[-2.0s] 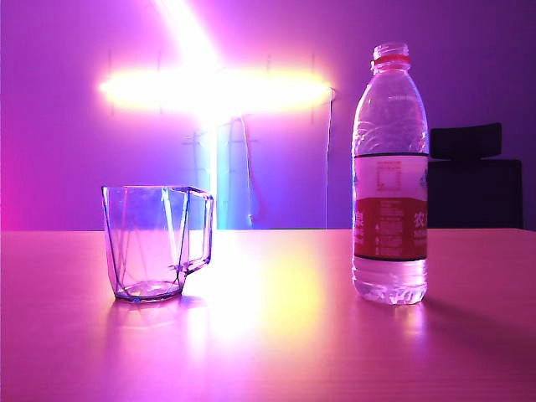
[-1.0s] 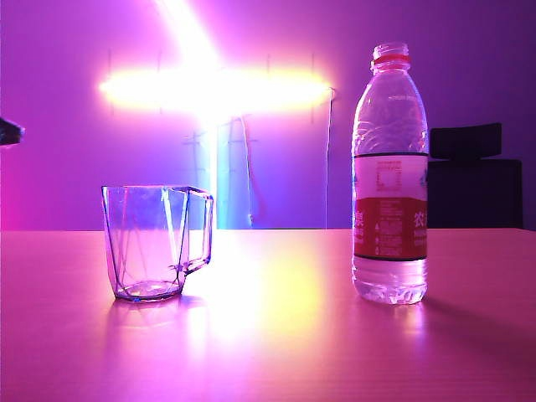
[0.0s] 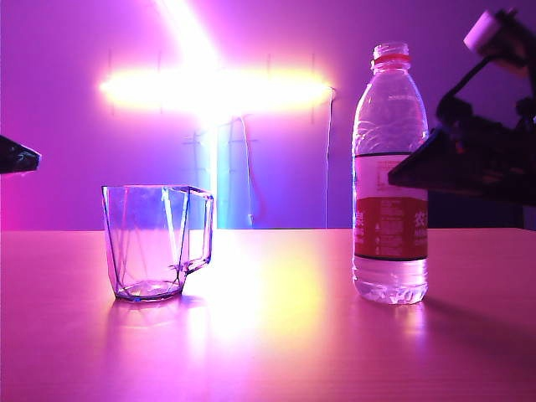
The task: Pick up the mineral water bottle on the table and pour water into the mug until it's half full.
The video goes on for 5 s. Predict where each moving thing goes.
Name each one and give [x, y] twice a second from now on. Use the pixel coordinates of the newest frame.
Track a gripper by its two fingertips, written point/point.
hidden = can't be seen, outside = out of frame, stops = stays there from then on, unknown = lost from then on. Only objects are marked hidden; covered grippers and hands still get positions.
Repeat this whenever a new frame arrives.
clear water bottle with red label: [390, 174] [391, 174] [390, 171] [374, 153] [298, 128] [272, 130] [251, 167] [251, 163] [260, 164] [261, 158] [264, 161]
robot's left gripper: [47, 163]/[47, 163] [47, 163]/[47, 163] [47, 162]/[47, 162] [18, 163]/[18, 163] [8, 138]/[8, 138] stops
robot's right gripper: [391, 174]/[452, 185] [348, 196]/[402, 206] [356, 198]/[387, 205] [330, 154]/[359, 160] [261, 156]/[284, 145] [263, 168]/[281, 147] [255, 207]/[266, 178] [260, 198]/[264, 165] [272, 196]/[272, 161] [274, 187]/[271, 152] [278, 189]/[273, 153]

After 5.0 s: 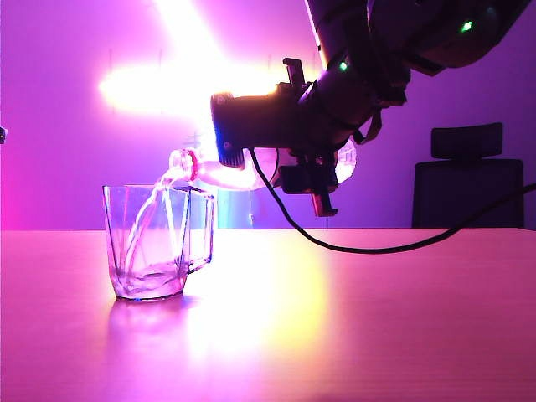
clear water bottle with red label: [265, 162] [267, 161] [267, 160] [263, 155] [255, 142] [278, 104] [350, 153] [352, 174] [356, 174] stops
robot's left gripper: [8, 138]/[8, 138] [8, 138]/[8, 138] [8, 138]/[8, 138] [8, 138]/[8, 138] [8, 138]/[8, 138] outside outside outside outside outside outside
robot's right gripper: [279, 189]/[273, 154] [282, 187]/[276, 151] [283, 186]/[276, 151] [280, 186]/[279, 151] [259, 180]/[273, 145] [263, 134]/[300, 125] [322, 178]/[362, 182] [316, 192]/[360, 201] [322, 200]/[387, 213] [370, 163]/[440, 190] [427, 92]/[451, 108]

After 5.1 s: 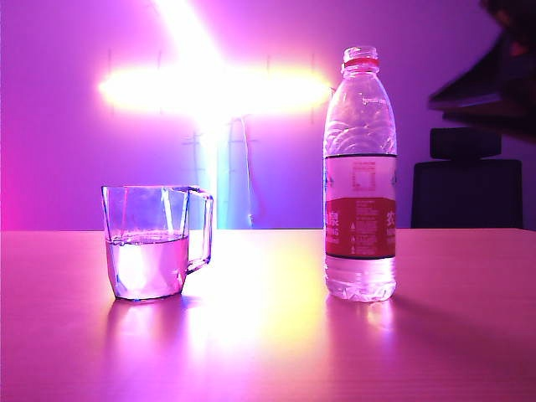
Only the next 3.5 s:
robot's right gripper: [436, 88]/[450, 98] [498, 76]/[500, 77] [511, 46]/[513, 48] outside outside outside stops

